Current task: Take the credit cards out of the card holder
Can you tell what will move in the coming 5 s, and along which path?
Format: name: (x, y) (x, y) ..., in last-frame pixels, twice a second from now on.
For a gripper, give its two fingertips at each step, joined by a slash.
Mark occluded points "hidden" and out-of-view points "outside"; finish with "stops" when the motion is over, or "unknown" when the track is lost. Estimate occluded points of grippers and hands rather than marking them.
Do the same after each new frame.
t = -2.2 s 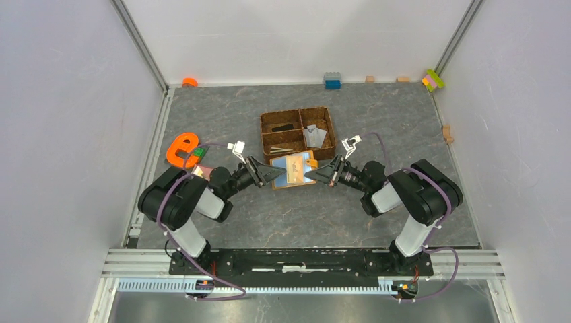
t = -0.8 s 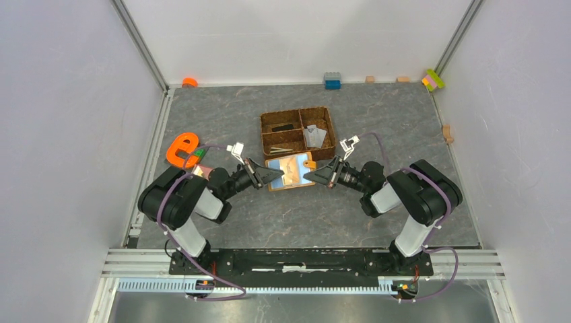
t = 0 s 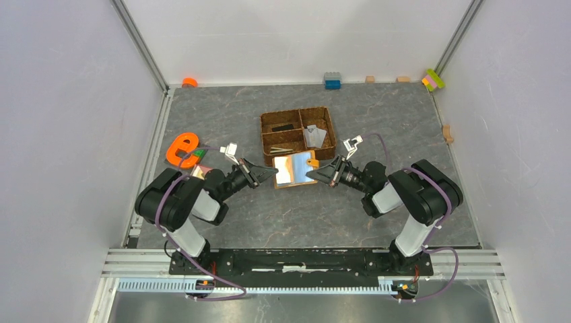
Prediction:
orange card holder: (294, 170) (295, 170) (298, 170) (307, 172) stops
gold credit card: (284, 170) (286, 170) (287, 170) (278, 168) (274, 167) (276, 156) (277, 141) (279, 141) (282, 146) stops
robot's left gripper: (277, 168)/(277, 168) (282, 168)/(282, 168) (285, 169)/(285, 169) (275, 167)/(275, 167) (270, 165)/(270, 165) (274, 160)/(274, 160) (276, 132)/(276, 132) (283, 150)/(283, 150) (282, 155)/(282, 155) (283, 149)/(283, 149) (286, 144)/(286, 144)
robot's right gripper: (307, 173)/(307, 173) (307, 173)/(307, 173) (307, 173)/(307, 173) (317, 175)/(317, 175) (324, 161)/(333, 159) (331, 165)/(346, 161) (334, 166)/(349, 162) (330, 155)/(345, 154) (319, 164)/(334, 162) (331, 154)/(349, 150) (353, 153)/(374, 151)

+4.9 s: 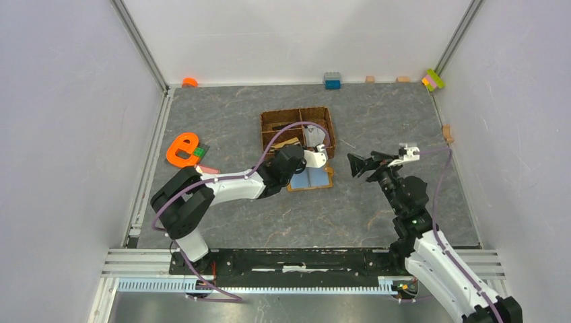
orange card holder: (309, 176) (309, 176) (309, 176) (309, 176) (309, 176) (309, 175) (309, 173) (309, 170) (317, 174) stops
robot's left gripper: (286, 145)/(286, 145) (285, 141)/(285, 141) (287, 135)/(292, 146) (275, 149)/(298, 160) (270, 177)/(289, 181) (285, 182)/(299, 184) (292, 178)/(299, 178) (296, 179)/(299, 180) (301, 185)/(304, 185) (296, 186)/(299, 186) (295, 187)/(299, 187)
robot's right gripper: (350, 153)/(371, 151) (359, 153)/(381, 152) (359, 153)/(381, 153) (344, 154)/(365, 153) (328, 173)/(345, 172) (325, 180)/(339, 179) (323, 175)/(329, 175) (318, 173)/(322, 172) (306, 182)/(314, 178) (342, 158)/(353, 157) (354, 175)/(354, 175)

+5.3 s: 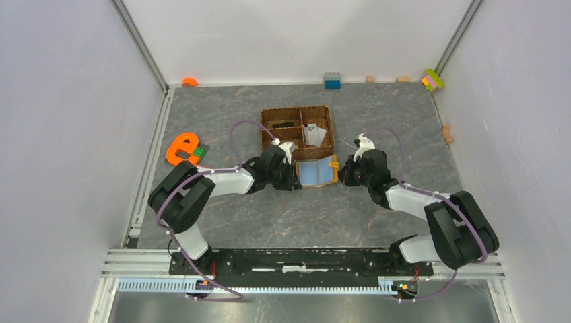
orange card holder: (317, 172) (309, 170) (306, 174) (301, 181) (300, 182) (300, 180) (305, 184) stops
robot's left gripper: (296, 187)/(300, 187) (298, 185)/(302, 186) (295, 186)/(297, 186) (292, 183)/(295, 183) (292, 184)/(294, 184) (293, 181)/(295, 182) (300, 188)/(302, 188) (300, 188)/(302, 188) (284, 179)/(293, 182) (256, 168)/(279, 174) (254, 168)/(277, 174)
robot's right gripper: (337, 174)/(337, 174) (318, 177)/(318, 177) (315, 175)/(315, 175) (305, 184)/(305, 184) (309, 178)/(309, 178) (306, 180)/(306, 180) (314, 170)/(314, 170) (309, 173)/(309, 173) (324, 168)/(326, 168) (350, 167)/(376, 163) (382, 157)/(410, 159)

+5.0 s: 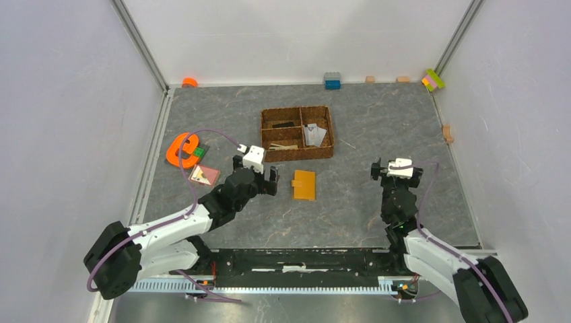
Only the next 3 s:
robot's left gripper: (254, 168)/(277, 174) (253, 166)/(276, 173) (253, 166)/(276, 172) (251, 166)/(275, 172) (235, 164)/(259, 168) (202, 166)/(226, 163) (202, 157)/(225, 156)

